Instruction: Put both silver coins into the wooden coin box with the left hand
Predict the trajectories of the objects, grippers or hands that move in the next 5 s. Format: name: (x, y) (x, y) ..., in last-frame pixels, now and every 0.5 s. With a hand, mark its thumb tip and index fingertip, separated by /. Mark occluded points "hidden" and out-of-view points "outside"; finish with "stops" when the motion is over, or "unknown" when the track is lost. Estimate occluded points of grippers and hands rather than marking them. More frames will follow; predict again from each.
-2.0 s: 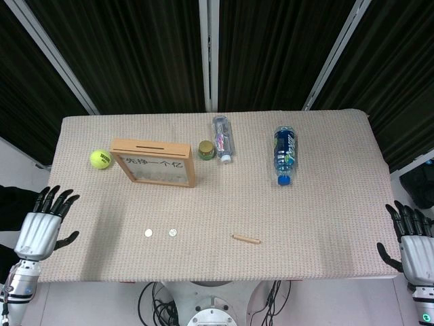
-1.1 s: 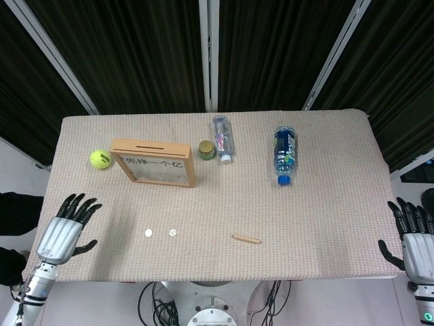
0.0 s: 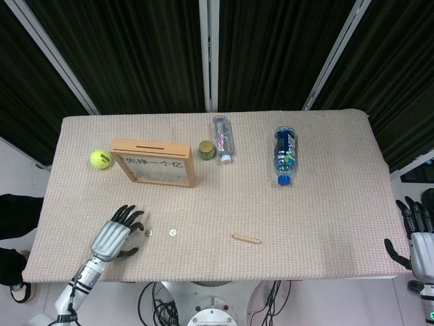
left robot hand: (138, 249)/(143, 230) (143, 243)/(147, 231) (145, 242)/(149, 232) (146, 240)/(149, 232) (147, 239)/(151, 232) (148, 238)/(152, 232) (149, 235)/(152, 232) (150, 235)/(152, 226) (150, 234)/(151, 227) (150, 232)/(150, 228) (150, 229)/(150, 227)

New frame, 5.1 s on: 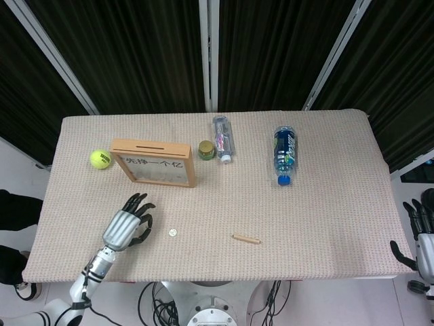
silver coin: (149, 228) (114, 196) (129, 158) (146, 144) (148, 146) (149, 147) hidden hidden hidden hidden hidden
left robot hand: (150, 229)/(150, 226) (113, 198)/(113, 195) (129, 159)/(129, 157) (146, 145)/(145, 142) (148, 146)/(148, 143) (149, 147)/(150, 138) (152, 152)/(158, 133) (149, 190)/(158, 170) (138, 239)/(146, 216) (146, 248)/(154, 226) (157, 247)/(165, 228)
right robot hand: (392, 241)/(403, 202) (391, 240)/(402, 201) (389, 240)/(399, 200) (390, 240)/(400, 201) (390, 240)/(400, 201) (390, 240)/(399, 201) (390, 240)/(399, 201) (387, 240)/(395, 201) stops

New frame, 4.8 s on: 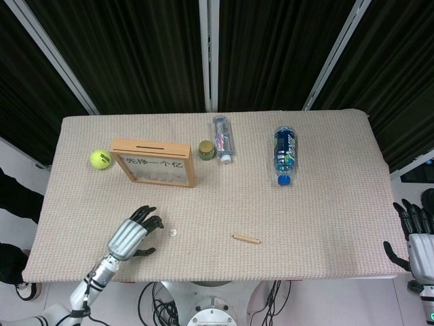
left robot hand: (155, 249)/(163, 228) (160, 244)/(167, 228) (165, 241)/(171, 230) (167, 239)/(173, 230) (167, 238)/(174, 231) (170, 236)/(176, 232) (175, 235)/(178, 232) (175, 235)/(176, 231) (172, 235)/(175, 228) (171, 232)/(172, 229) (171, 229)/(172, 226)
right robot hand: (385, 242)/(394, 203) (387, 242)/(396, 203) (389, 242)/(398, 204) (390, 242)/(399, 204) (391, 242)/(400, 204) (393, 242)/(401, 204) (393, 243)/(403, 204) (393, 243)/(403, 204) (393, 243)/(402, 204) (393, 244)/(403, 205) (395, 244)/(406, 205)

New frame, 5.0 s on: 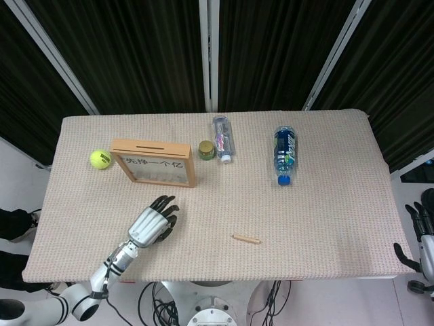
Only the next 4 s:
silver coin: hidden (158, 202) (152, 162) (156, 143) (156, 145) (154, 147) hidden hidden hidden
left robot hand: (171, 229)/(172, 226) (160, 204)/(159, 202) (153, 163)/(153, 160) (157, 145)/(157, 141) (157, 146)/(156, 143) (154, 148)/(154, 145) (154, 145)/(155, 136) (139, 160)/(142, 142) (117, 187)/(121, 162)

